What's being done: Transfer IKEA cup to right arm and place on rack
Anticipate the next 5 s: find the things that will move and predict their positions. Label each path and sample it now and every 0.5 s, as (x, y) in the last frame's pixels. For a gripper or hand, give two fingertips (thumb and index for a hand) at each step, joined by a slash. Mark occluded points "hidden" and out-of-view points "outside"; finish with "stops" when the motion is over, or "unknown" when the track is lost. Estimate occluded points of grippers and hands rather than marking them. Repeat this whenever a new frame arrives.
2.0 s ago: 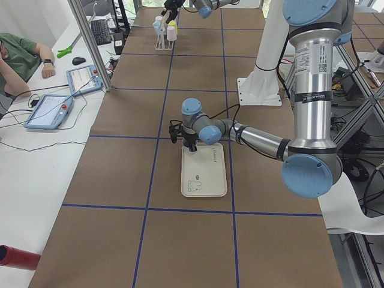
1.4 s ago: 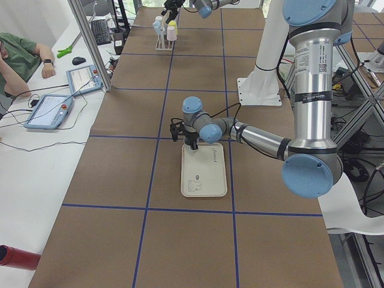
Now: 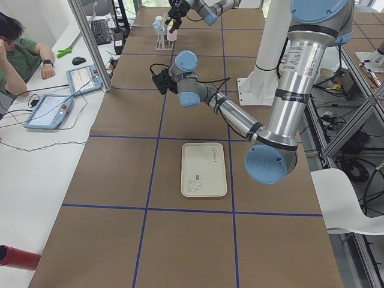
small black device: (34, 103) (34, 102) (34, 102) (34, 100) (36, 85) (37, 71) (38, 69) (39, 69) (40, 69) (44, 71) (44, 71)
hand in image (person's right) on the left: (4, 45)/(2, 39) (13, 63)/(13, 58) (22, 81)/(23, 77) (30, 95)/(33, 93) (32, 84)/(33, 80) (34, 72)/(34, 68) (35, 71)/(34, 66) (36, 71)/(35, 67) (38, 72)/(35, 67) (42, 72)/(40, 68) (42, 72)/(42, 68)
hand in image (person's left, with watch) on the right: (42, 76)/(45, 79) (42, 76)/(45, 79) (42, 76)/(44, 79) (41, 75)/(44, 78) (41, 72)/(43, 77) (41, 68)/(43, 75) (41, 66)/(43, 74) (40, 65)/(43, 73) (40, 64)/(43, 71) (42, 68)/(45, 73) (42, 68)/(45, 72)
robot's left gripper: (167, 88)/(167, 87) (170, 72)/(169, 71) (177, 57)/(177, 57) (174, 52)/(174, 51) (175, 51)/(175, 51) (177, 52)/(177, 51) (177, 51)/(177, 51) (177, 50)/(177, 49) (177, 49)/(177, 48) stops
robot's right gripper: (167, 26)/(171, 33) (169, 29)/(174, 39) (168, 27)/(173, 39) (167, 29)/(173, 41) (168, 32)/(174, 44) (168, 34)/(174, 47) stops

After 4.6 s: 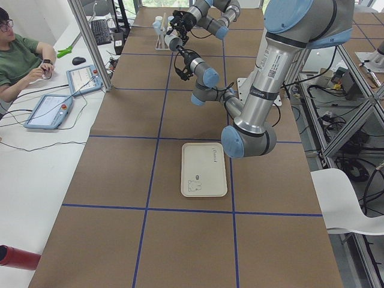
pale grey cup: (173, 42) (173, 41) (172, 40) (169, 38) (162, 33) (154, 28) (148, 24) (147, 20) (145, 17) (146, 15) (149, 18)
robot's left gripper: (178, 48)/(178, 47) (178, 47)/(178, 47) (180, 50)/(177, 46) (183, 54)/(176, 43) (181, 62)/(175, 50) (177, 72)/(175, 56) (176, 83)/(175, 67) (173, 93)/(173, 78) stops
robot's right gripper: (169, 36)/(175, 48) (169, 37)/(175, 48) (169, 39)/(173, 48) (166, 36)/(170, 44) (157, 30)/(160, 37) (152, 28)/(154, 29) (144, 25)/(147, 22) (140, 20)/(143, 15) (141, 19)/(144, 14) (145, 22)/(147, 16) (150, 25)/(152, 19)

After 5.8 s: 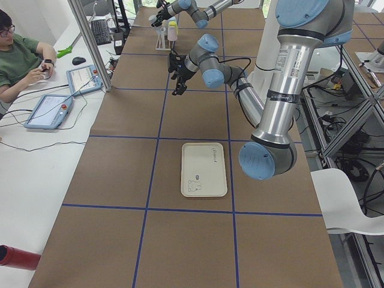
small black device: (44, 71) (43, 70) (43, 69) (45, 67) (47, 65) (74, 79) (89, 88) (93, 92) (97, 95) stops
hand in image (person's right) on the left: (43, 74)/(43, 70) (41, 73)/(40, 69) (39, 72)/(39, 68) (41, 70)/(39, 67) (42, 68)/(40, 65) (68, 81)/(69, 79) (75, 77)/(77, 77) (65, 58)/(67, 60) (49, 43)/(52, 47) (16, 44)/(22, 45) (13, 41)/(17, 40)
hand in image (person's left, with watch) on the right: (43, 67)/(47, 73) (41, 67)/(46, 72) (41, 66)/(46, 70) (42, 64)/(48, 69) (44, 62)/(50, 67) (37, 35)/(42, 31) (34, 22)/(38, 15) (35, 24)/(38, 19) (33, 26)/(34, 22) (20, 31)/(16, 26) (17, 30)/(12, 26)

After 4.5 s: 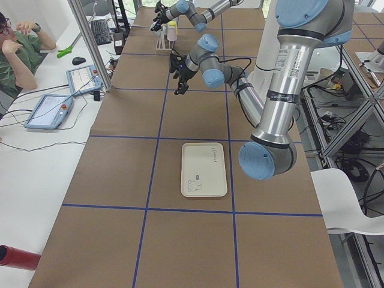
hand in image (person's right) on the left: (16, 44)/(22, 46) (13, 41)/(17, 41) (11, 39)/(12, 36) (11, 37)/(10, 32) (30, 43)/(30, 41) (49, 49)/(51, 50) (63, 54)/(67, 56) stops
hand in image (person's left, with watch) on the right: (20, 31)/(16, 26) (17, 30)/(13, 26) (14, 30)/(9, 25) (12, 30)/(6, 24) (13, 30)/(8, 27) (14, 31)/(10, 30) stops
robot's left gripper: (175, 94)/(174, 80) (175, 94)/(174, 79) (172, 94)/(172, 80) (156, 103)/(160, 91) (147, 128)/(156, 117) (153, 170)/(163, 153) (158, 192)/(167, 172) (166, 215)/(174, 193) (167, 217)/(172, 194) stops
robot's right gripper: (153, 31)/(155, 22) (149, 26)/(152, 18) (144, 14)/(146, 5) (150, 5)/outside outside outside outside (186, 1)/outside stops

